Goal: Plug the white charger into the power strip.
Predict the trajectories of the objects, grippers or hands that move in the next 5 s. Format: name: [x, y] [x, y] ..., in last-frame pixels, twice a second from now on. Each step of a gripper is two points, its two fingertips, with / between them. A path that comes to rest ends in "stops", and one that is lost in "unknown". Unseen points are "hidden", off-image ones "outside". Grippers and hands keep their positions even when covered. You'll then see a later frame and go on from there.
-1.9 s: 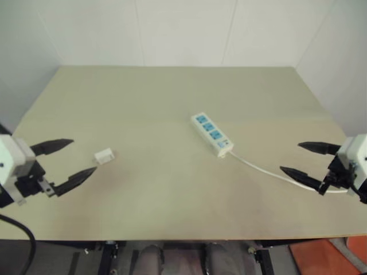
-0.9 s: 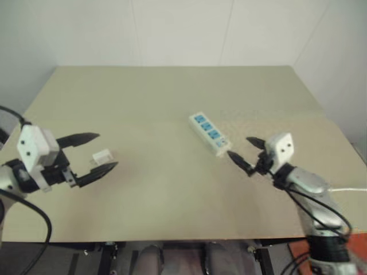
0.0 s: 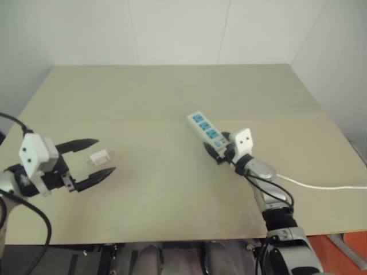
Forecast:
white power strip with blue sockets: [208, 133] [207, 133] [207, 133] [207, 133] [207, 133] [207, 133] [207, 133] [207, 132] [191, 156] [178, 172] [173, 173]
left gripper: [99, 140]/[116, 167] [97, 141]/[115, 168] [99, 142]/[116, 168] [100, 141]/[117, 168] [101, 142]/[118, 168] [104, 142]/[120, 169] [106, 143]/[121, 170] [107, 143]/[123, 170] [103, 142]/[117, 170] [88, 141]/[97, 168] [80, 130]/[89, 155]
right gripper: [221, 132]/[203, 142] [221, 131]/[203, 140] [221, 131]/[204, 140] [221, 131]/[204, 140] [221, 132]/[204, 142] [224, 135]/[206, 144] [223, 136]/[206, 144] [222, 136]/[206, 144] [212, 153]/[200, 169] [201, 164]/[194, 186] [196, 165]/[190, 187]

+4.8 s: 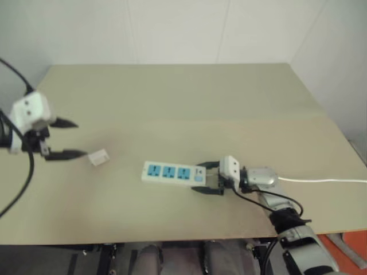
white power strip with blue sockets: [174, 174] [173, 172] [171, 169] [170, 168] [170, 168] [170, 168] [170, 168] [170, 169] [170, 178] [169, 187] [168, 187]
white charger: [98, 158] [97, 159] [95, 159] [94, 160] [94, 160] [94, 160] [139, 159] [183, 158] [180, 163] [176, 166] [176, 170]
left gripper: [79, 127]/[88, 153] [81, 134]/[90, 159] [83, 142]/[92, 164] [89, 151]/[98, 171] [93, 151]/[100, 168] [96, 152]/[102, 165] [143, 150]/[147, 163] [190, 149]/[192, 160] [187, 156]/[188, 167] [184, 158]/[185, 170] [184, 162]/[184, 173]
right gripper: [196, 165]/[190, 188] [195, 164]/[188, 186] [194, 163]/[186, 185] [193, 162]/[185, 183] [193, 163]/[184, 184] [193, 163]/[183, 184] [193, 163]/[184, 184] [194, 163]/[185, 183] [192, 168]/[186, 191] [190, 174]/[188, 198] [188, 173]/[187, 197]

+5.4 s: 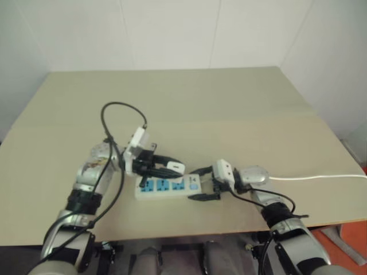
white charger: [175, 171] [177, 175] [178, 179] [180, 180] [180, 181] [179, 182] [176, 183] [175, 183] [175, 183] [178, 183] [180, 183]
left gripper: [183, 164]/[183, 175] [184, 168]/[185, 179] [185, 172]/[186, 183] [186, 173]/[188, 184] [187, 174]/[189, 184] [185, 174]/[187, 185] [182, 176]/[184, 187] [181, 176]/[183, 188] [180, 176]/[182, 189] [172, 174]/[174, 192] [166, 167]/[168, 193]

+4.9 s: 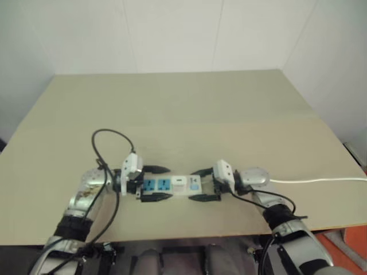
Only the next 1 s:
left gripper: [171, 170]/[173, 195] [149, 155]/[149, 182] [121, 162]/[124, 189]
right gripper: [190, 174]/[188, 198] [213, 172]/[212, 195] [258, 165]/[250, 188]

